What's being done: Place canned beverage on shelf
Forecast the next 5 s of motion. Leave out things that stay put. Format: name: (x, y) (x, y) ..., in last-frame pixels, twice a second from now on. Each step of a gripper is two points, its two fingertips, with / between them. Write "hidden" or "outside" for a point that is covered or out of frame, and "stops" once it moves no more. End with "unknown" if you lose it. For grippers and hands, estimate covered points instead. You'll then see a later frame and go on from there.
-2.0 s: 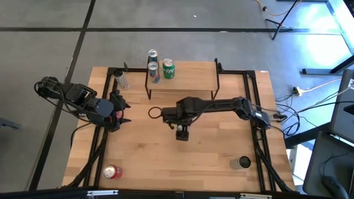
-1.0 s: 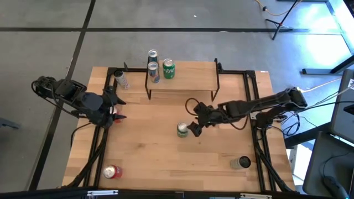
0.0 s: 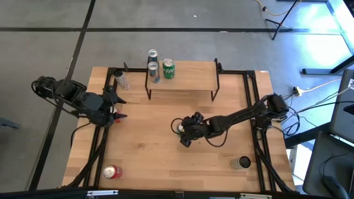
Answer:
green soda can: (182, 130) (175, 128) (165, 93) (167, 77) stops
robot's left gripper: (126, 104)/(127, 115) (126, 104)/(127, 115) (127, 104)/(127, 115) (127, 103)/(128, 115) (127, 103)/(128, 114) (127, 103)/(128, 114) (127, 103)/(128, 115) (120, 100)/(124, 111) (114, 101)/(120, 111) (113, 102)/(121, 112) (111, 107)/(118, 117)
robot's right gripper: (179, 133)/(185, 123) (174, 128)/(178, 120) (164, 94)/(169, 85) (166, 78)/(170, 71) (164, 79)/(168, 71) (164, 79)/(170, 68) (170, 85)/(175, 73) (189, 113)/(190, 99) (204, 126)/(207, 113) (208, 127)/(211, 115) (206, 128)/(208, 116)

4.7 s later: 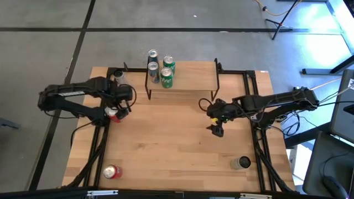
red soda can: (114, 115) (114, 115) (115, 115) (121, 114) (124, 114) (125, 115) (127, 115) (134, 116) (145, 119) (152, 123) (153, 123)
robot's left gripper: (115, 102)/(123, 113) (107, 108)/(115, 119) (107, 111)/(113, 119) (114, 114)/(119, 117) (117, 113)/(123, 117) (117, 107)/(126, 114) (118, 108)/(128, 116) (122, 113)/(129, 117) (139, 118)/(147, 120) (147, 120)/(156, 124) (144, 115)/(154, 122)

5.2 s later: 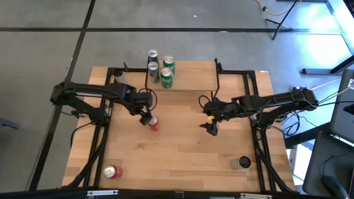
red soda can: (153, 123) (153, 123) (155, 124) (155, 124) (155, 124) (155, 124) (155, 124) (155, 124) (162, 114) (171, 101) (179, 88)
robot's left gripper: (139, 112)/(148, 121) (137, 109)/(143, 118) (144, 110)/(150, 118) (144, 115)/(149, 123) (144, 121)/(148, 130) (141, 124)/(141, 133) (141, 123)/(141, 132) (141, 122)/(141, 130) stops
robot's right gripper: (200, 125)/(203, 113) (173, 131)/(177, 120) (156, 131)/(162, 122) (157, 127)/(163, 119) (164, 128)/(170, 118) (154, 122)/(160, 111) (153, 125)/(158, 114) (151, 125)/(156, 115) (148, 125)/(152, 117) (154, 117)/(158, 109) (173, 89)/(178, 82)

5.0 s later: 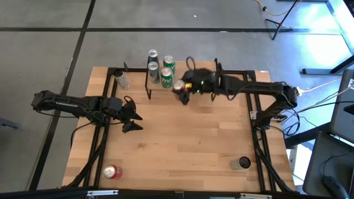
red soda can: (179, 88) (180, 82) (182, 76) (183, 70) stops
robot's left gripper: (142, 120)/(143, 129) (143, 119)/(143, 127) (143, 118)/(144, 126) (143, 117)/(144, 125) (143, 117)/(145, 125) (143, 117)/(145, 125) (145, 117)/(143, 127) (147, 128)/(143, 142) (131, 149)/(129, 164) (109, 161)/(111, 175) (103, 164)/(111, 175)
robot's right gripper: (173, 89)/(178, 82) (180, 72)/(185, 66) (179, 69)/(183, 62) (178, 68)/(181, 61) (177, 70)/(181, 61) (180, 65)/(185, 55) (170, 107)/(173, 94) (177, 143)/(181, 130) (186, 165)/(189, 151) (189, 168)/(191, 153) (189, 168)/(191, 153)

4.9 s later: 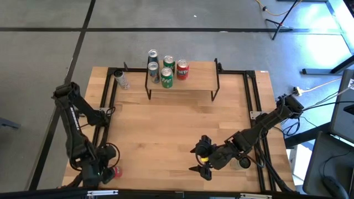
red soda can: (113, 172) (113, 172) (113, 172) (114, 173) (125, 165) (138, 156) (151, 146) (149, 147) stops
robot's left gripper: (103, 164)/(111, 175) (105, 165)/(114, 175) (106, 165)/(115, 176) (106, 167)/(114, 178) (111, 166)/(114, 176) (132, 158)/(130, 169) (150, 140)/(145, 150) (149, 143)/(143, 153) (149, 139)/(143, 152) (128, 140)/(130, 155) (121, 146)/(122, 159)
robot's right gripper: (189, 168)/(191, 153) (189, 168)/(191, 153) (189, 168)/(191, 153) (189, 167)/(190, 152) (188, 165)/(190, 150) (187, 161)/(190, 146) (185, 156)/(189, 142) (185, 155)/(189, 141) (185, 155)/(189, 141) (180, 155)/(184, 140) (158, 153)/(162, 138)

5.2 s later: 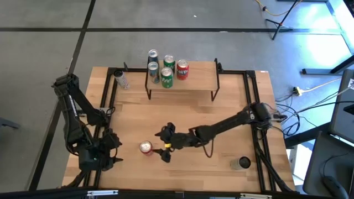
red soda can: (147, 148) (146, 146) (146, 144) (149, 137) (157, 122) (172, 91) (179, 80) (180, 80) stops
robot's right gripper: (151, 150)/(155, 137) (143, 153)/(146, 139) (142, 152)/(146, 139) (142, 146)/(146, 137) (152, 122)/(158, 113) (170, 87)/(177, 80) (174, 79)/(182, 74) (176, 77)/(184, 73) (175, 77)/(187, 72) (176, 71)/(187, 64) (175, 115)/(181, 105)

